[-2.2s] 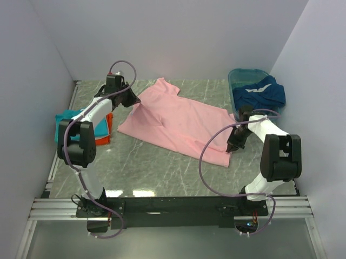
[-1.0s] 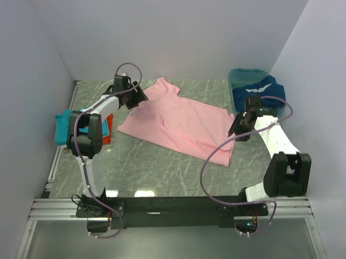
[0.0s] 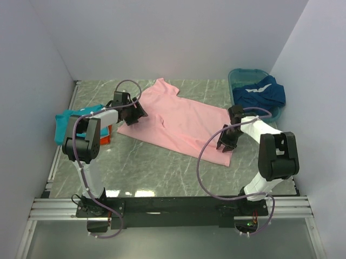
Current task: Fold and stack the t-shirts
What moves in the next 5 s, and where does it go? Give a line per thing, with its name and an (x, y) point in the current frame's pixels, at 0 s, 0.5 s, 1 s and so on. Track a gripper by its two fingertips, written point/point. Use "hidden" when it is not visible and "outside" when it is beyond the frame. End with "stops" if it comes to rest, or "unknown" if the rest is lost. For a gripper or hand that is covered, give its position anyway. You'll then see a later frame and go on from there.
pink t-shirt: (177, 124) (176, 124) (176, 124) (176, 126) (175, 137) (174, 145) (174, 145) (173, 149) (172, 156) (172, 159) (172, 160)
robot's left gripper: (138, 121)/(147, 115) (137, 123)/(146, 117) (139, 116)/(148, 110) (137, 126)/(147, 121) (135, 140)/(145, 134) (133, 140)/(144, 133) (140, 137)/(151, 131) (136, 153)/(146, 145) (131, 167)/(142, 159) (129, 172)/(141, 164) (132, 150)/(144, 142)
robot's right gripper: (217, 148)/(223, 151) (225, 137)/(230, 140) (213, 139)/(218, 142) (209, 150)/(214, 152) (213, 166)/(217, 168) (215, 152)/(221, 154) (207, 159)/(212, 161) (208, 166)/(213, 168) (209, 170)/(214, 173) (209, 173)/(215, 175) (214, 152)/(221, 154)

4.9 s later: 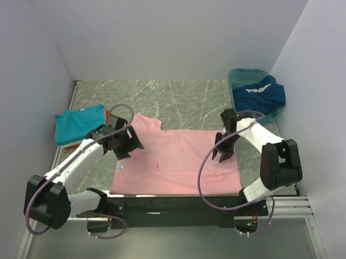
robot's left gripper: (131, 156)/(143, 148) (134, 129)/(148, 123) (136, 127)/(149, 121) (135, 128)/(149, 122) (135, 128)/(149, 122) (135, 113)/(145, 110) (136, 115)/(143, 113) (138, 115)/(143, 114) (139, 112)/(143, 112) (143, 113)/(143, 113) (144, 112)/(144, 112)
robot's right gripper: (213, 159)/(219, 162) (225, 128)/(230, 130) (229, 129)/(232, 130) (229, 131)/(233, 132) (231, 132)/(231, 132) stops

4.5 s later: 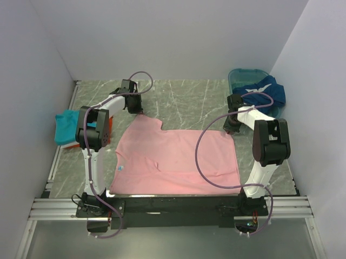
pink t-shirt: (172, 160) (172, 157) (172, 151) (171, 147) (172, 147) (173, 151) (174, 156) stops
robot's left gripper: (143, 113)/(143, 113) (143, 111)/(143, 111) (143, 101)/(143, 101) (145, 98)/(145, 98) (141, 103)/(141, 103) (135, 117)/(135, 117) (132, 132)/(132, 132) (129, 139)/(129, 139) (134, 147)/(134, 147) (134, 153)/(134, 153) (136, 159)/(136, 159)
robot's right gripper: (229, 133)/(229, 133) (229, 130)/(229, 130) (230, 122)/(230, 122) (229, 119)/(229, 119) (231, 119)/(231, 119) (234, 130)/(234, 130) (234, 139)/(234, 139) (234, 143)/(234, 143) (235, 148)/(235, 148) (233, 151)/(236, 153) (233, 148)/(238, 151)

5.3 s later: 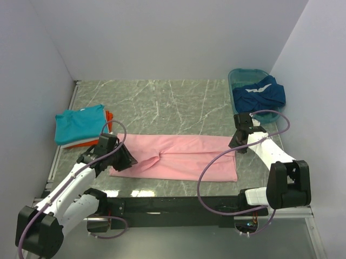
pink t-shirt: (175, 158) (175, 158) (175, 158) (175, 157) (175, 151) (175, 143) (176, 142) (176, 142) (176, 142) (177, 140) (179, 137)
robot's left gripper: (132, 165)/(137, 162) (127, 153)/(137, 146) (129, 149)/(140, 142) (129, 149)/(140, 143) (136, 128)/(147, 123) (144, 111)/(155, 109) (145, 106)/(156, 102) (146, 120)/(156, 115) (146, 120)/(157, 115) (149, 118)/(159, 113) (156, 109)/(166, 105)
robot's right gripper: (233, 148)/(238, 151) (229, 142)/(234, 144) (214, 143)/(218, 145) (212, 147)/(216, 148) (213, 153)/(217, 154) (210, 158)/(214, 159) (210, 159)/(214, 159) (207, 164)/(211, 164) (209, 160)/(213, 161) (209, 161)/(212, 161) (203, 168)/(206, 168)

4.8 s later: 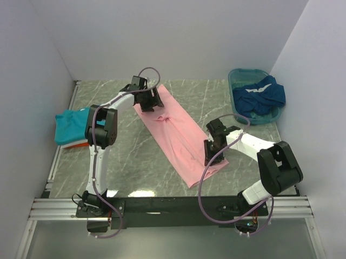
robot's left gripper: (154, 111)/(164, 107) (159, 107)/(168, 104) (164, 105)/(173, 103) (166, 104)/(175, 103) (169, 101)/(177, 101) (163, 83)/(173, 83) (145, 138)/(157, 136) (146, 169)/(157, 166) (149, 179)/(159, 176) (151, 181)/(157, 179) (153, 182)/(157, 181)
robot's right gripper: (205, 165)/(209, 165) (195, 171)/(199, 171) (183, 172)/(186, 172) (178, 173)/(181, 172) (183, 169)/(188, 168) (193, 176)/(199, 175) (197, 179)/(201, 178) (198, 180)/(198, 180) stops

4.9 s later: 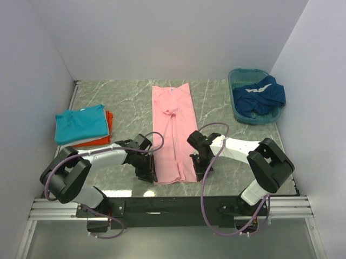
pink t-shirt: (175, 135) (175, 135) (175, 134) (175, 129) (175, 123) (174, 118) (175, 115) (175, 111) stops
robot's left gripper: (153, 182)/(157, 181) (157, 182)/(157, 182) (156, 177)/(156, 177) (158, 164)/(158, 164) (156, 147)/(156, 147) (154, 131)/(154, 131) (156, 115)/(156, 115) (155, 109)/(155, 109) (148, 108)/(158, 104) (145, 128)/(155, 124) (150, 137)/(158, 134)
robot's right gripper: (198, 180)/(198, 180) (198, 180)/(198, 180) (201, 178)/(201, 178) (199, 166)/(199, 166) (197, 145)/(197, 145) (196, 125)/(196, 125) (194, 115)/(194, 115) (193, 106)/(193, 106) (192, 105)/(203, 106) (197, 130)/(204, 131) (196, 132)/(202, 133)

